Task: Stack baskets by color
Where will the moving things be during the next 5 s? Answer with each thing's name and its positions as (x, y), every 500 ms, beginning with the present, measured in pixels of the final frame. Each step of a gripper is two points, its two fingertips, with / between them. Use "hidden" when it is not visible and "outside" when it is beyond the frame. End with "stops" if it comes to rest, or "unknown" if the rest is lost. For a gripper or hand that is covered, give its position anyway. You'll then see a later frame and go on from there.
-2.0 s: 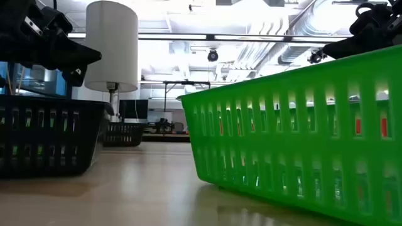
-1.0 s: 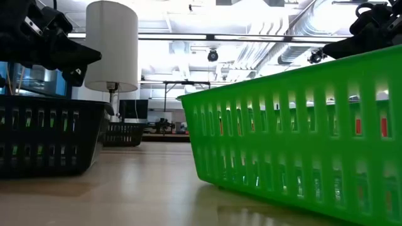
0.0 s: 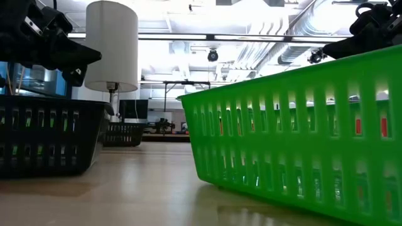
robot's left gripper: (100, 56)/(100, 56) (100, 56)/(100, 56) (100, 56)/(100, 56) (100, 56)/(100, 56) (100, 56)/(100, 56) (100, 56)/(100, 56) (105, 38)/(105, 38) outside (108, 23)/(107, 19) (90, 44)/(89, 23) (20, 75)/(21, 59)
robot's right gripper: (323, 52)/(323, 52) (323, 52)/(323, 52) (323, 51)/(323, 52) (323, 52)/(323, 52) (320, 13)/(320, 13) outside (292, 9)/(292, 9) outside stops

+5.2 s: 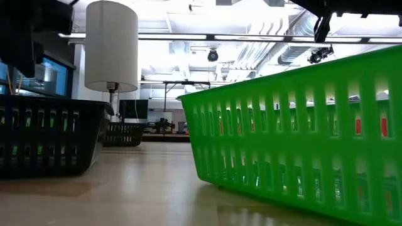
green slotted basket: (35, 134) (35, 134) (35, 134) (36, 132) (68, 61) (111, 26) (147, 14) (174, 16) (247, 30) (260, 71) (273, 111)
robot's left gripper: (33, 76)/(29, 63) (33, 97)/(22, 93) (23, 124)/(11, 122) (17, 134)/(15, 134) (68, 43)/(68, 43) outside outside outside (270, 9)/(270, 9) (297, 57)/(297, 57) (299, 93)/(299, 93)
robot's right gripper: outside (288, 2)/(288, 2) (287, 3)/(287, 3) (286, 5)/(286, 5) (287, 4)/(287, 4) outside outside outside outside stops

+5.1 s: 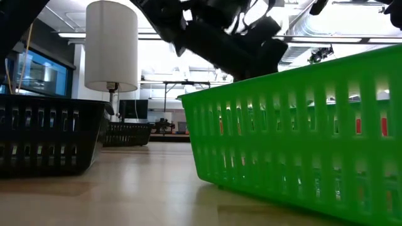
green slotted basket: (275, 119) (269, 129) (265, 133) stops
robot's left gripper: (294, 94)/(294, 94) (276, 104)/(276, 104) (266, 105)/(267, 107) (236, 37)/(239, 32) outside outside outside outside outside stops
robot's right gripper: outside outside outside outside outside outside outside outside outside (302, 27)/(305, 49) (313, 53)/(324, 88)

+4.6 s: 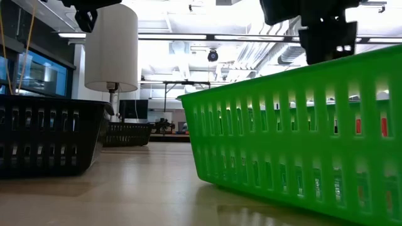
green slotted basket: (264, 134) (264, 134) (264, 134) (264, 134) (264, 134) (264, 134) (264, 134) (264, 134) (264, 134) (275, 134) (288, 134)
green slotted basket: (308, 138) (308, 138) (308, 138) (315, 109) (296, 27) (263, 2) (248, 3) (251, 34) (258, 72) (273, 94) (290, 112)
robot's left gripper: outside outside (121, 3)/(121, 3) (122, 7)/(122, 7) outside outside outside outside outside (124, 3)/(124, 3) (126, 7)/(126, 7)
robot's right gripper: (307, 28)/(312, 60) (312, 62)/(323, 95) (317, 106)/(329, 131) (324, 122)/(325, 124) (281, 30)/(281, 30) outside outside (253, 4)/(253, 4) (258, 66)/(258, 66) (267, 94)/(267, 94) (269, 98)/(269, 98)

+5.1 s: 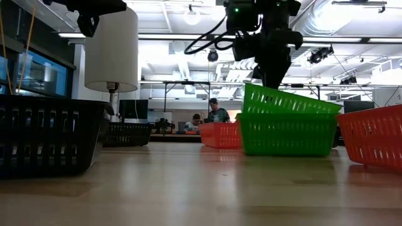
green slotted basket: (290, 112) (288, 129) stops
robot's left gripper: (126, 7)/(126, 7) (125, 11)/(125, 11) (125, 10)/(125, 10) (125, 10)/(125, 10) (125, 10)/(125, 10) (125, 10)/(125, 10) (125, 10)/(125, 10) (125, 10)/(125, 10) outside (31, 17)/outside outside
robot's right gripper: (269, 98)/(269, 99) (276, 90)/(271, 95) (269, 49)/(269, 61) (265, 12)/(261, 27) (263, 20)/(263, 21) (263, 19)/(263, 19) stops

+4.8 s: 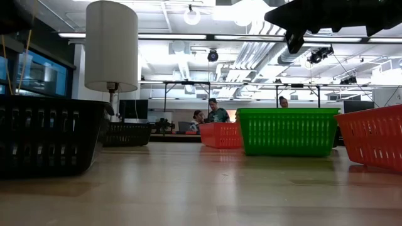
red slotted basket: hidden hidden hidden hidden hidden hidden (181, 7) (205, 30) (224, 83) (221, 108) (220, 119)
robot's left gripper: outside outside outside outside outside outside (157, 11)/(157, 11) (185, 39)/(185, 39) (211, 78)/(211, 78) (210, 104)/(210, 104) (209, 106)/(210, 106)
robot's right gripper: (265, 17)/(265, 17) (265, 19)/(265, 19) (265, 19)/(265, 19) (265, 19)/(265, 19) outside outside outside outside outside outside outside

